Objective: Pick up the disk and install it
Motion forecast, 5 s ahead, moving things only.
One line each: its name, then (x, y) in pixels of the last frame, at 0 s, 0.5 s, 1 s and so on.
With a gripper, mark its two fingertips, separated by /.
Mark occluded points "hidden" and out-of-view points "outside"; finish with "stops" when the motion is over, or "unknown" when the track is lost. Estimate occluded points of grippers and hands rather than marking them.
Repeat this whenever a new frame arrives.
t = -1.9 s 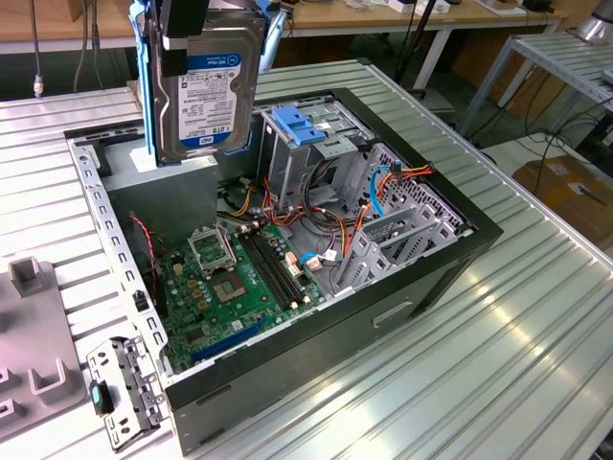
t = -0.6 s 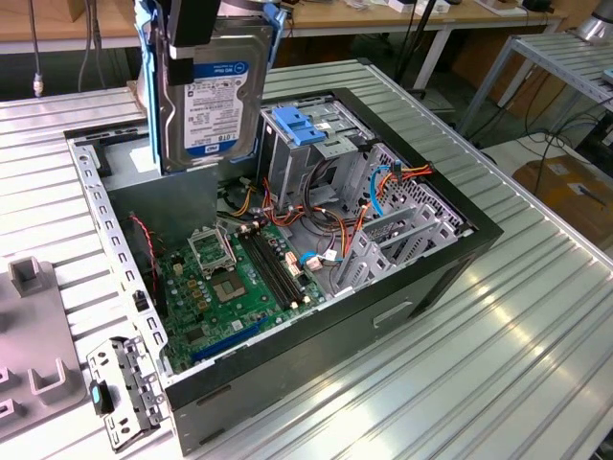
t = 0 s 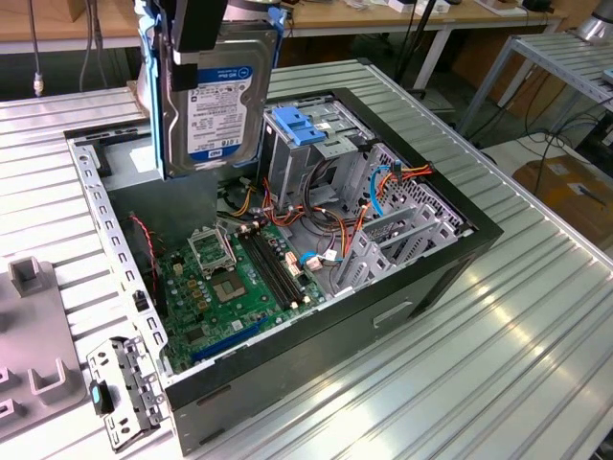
hard disk in blue caddy: (213, 98) (216, 103) (220, 108) (223, 113) (226, 116) (232, 121) (248, 122) (279, 118) (297, 115) (310, 114) (318, 119)
gripper: (174, 72)/(186, 90) (178, 77)/(190, 96) (182, 82)/(194, 101) (184, 86)/(197, 105) (187, 90)/(200, 109) (190, 94)/(203, 114) (207, 95)/(221, 115) (250, 90)/(264, 108) (272, 87)/(287, 105) (283, 87)/(298, 104) (291, 92)/(306, 110)

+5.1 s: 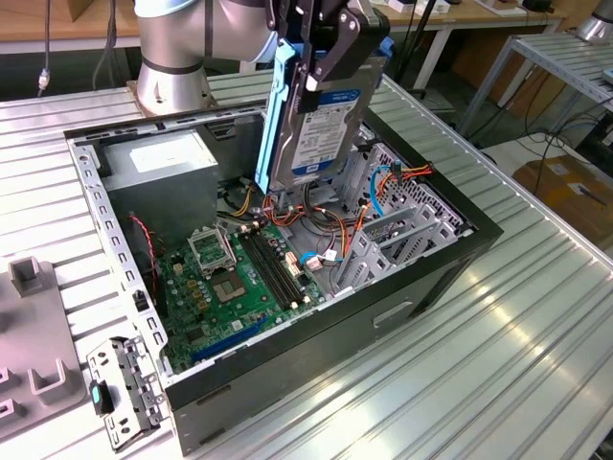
hard disk in blue caddy: (319, 121) (326, 127) (329, 130) (329, 130) (329, 130) (331, 131) (334, 133) (345, 139) (356, 144) (366, 149) (375, 152)
gripper: (292, 94)/(307, 111) (299, 100)/(315, 118) (302, 103)/(318, 121) (302, 103)/(318, 121) (302, 103)/(319, 122) (302, 103)/(319, 122) (305, 106)/(321, 125) (313, 114)/(330, 133) (325, 120)/(342, 139) (343, 123)/(361, 142) (355, 129)/(373, 148)

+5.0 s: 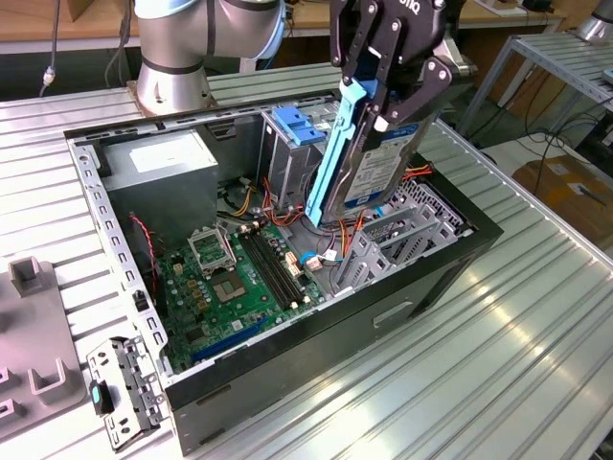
hard disk in blue caddy: (375, 152) (389, 157) (400, 160) (406, 162) (411, 163) (419, 165) (424, 169) (427, 172) stops
gripper: (355, 129)/(373, 148) (368, 133)/(387, 153) (381, 135)/(400, 154) (386, 135)/(405, 154) (391, 136)/(410, 154) (402, 139)/(420, 157) (411, 143)/(430, 161) (413, 148)/(431, 166) stops

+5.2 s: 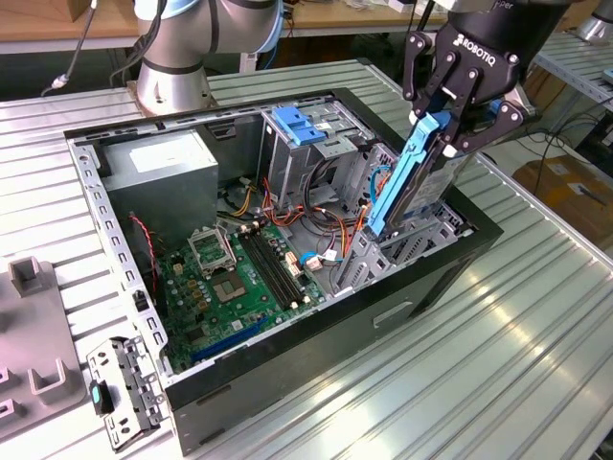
hard disk in blue caddy: (430, 172) (430, 173) (428, 173) (427, 175) (425, 177) (424, 179) (422, 182) (420, 186) (415, 193) (411, 200) (408, 206)
gripper: (416, 148)/(434, 165) (416, 150)/(434, 167) (415, 151)/(433, 168) (412, 152)/(430, 169) (411, 155)/(429, 172) (409, 158)/(427, 175) (409, 161)/(426, 178) (407, 166)/(424, 183) (403, 174)/(420, 191) (400, 181)/(416, 197) (397, 187)/(412, 204)

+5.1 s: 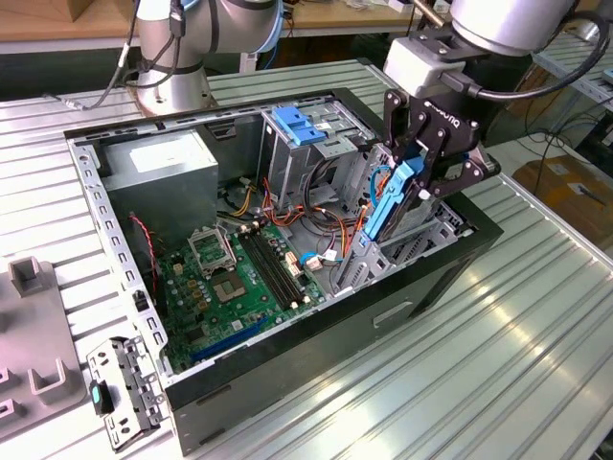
hard disk in blue caddy: (407, 207) (404, 213) (400, 218) (397, 223) (391, 235) (382, 250) stops
gripper: (396, 188)/(412, 205) (393, 194)/(409, 210) (390, 201)/(405, 217) (387, 207)/(402, 223) (387, 206)/(402, 224) (385, 205)/(404, 225) (392, 213)/(396, 218) stops

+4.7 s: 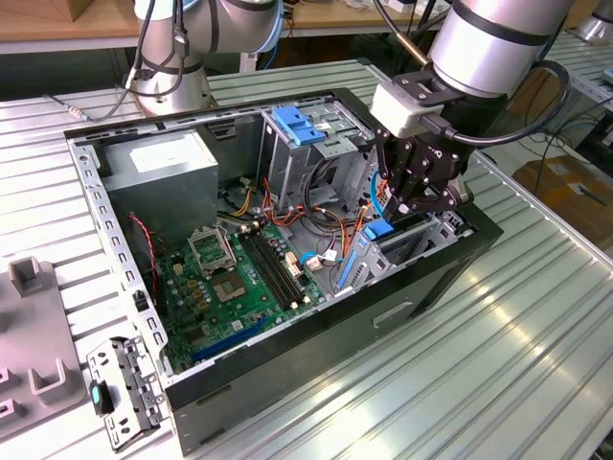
gripper: (394, 215)/(394, 216) (400, 213)/(400, 213) (409, 210)/(409, 210) (411, 207)/(411, 207) (416, 201)/(416, 201) (421, 199)/(421, 199) (423, 199)/(423, 199) (431, 194)/(431, 195) (439, 190)/(440, 190) (447, 185)/(447, 186) (452, 182)/(453, 182)

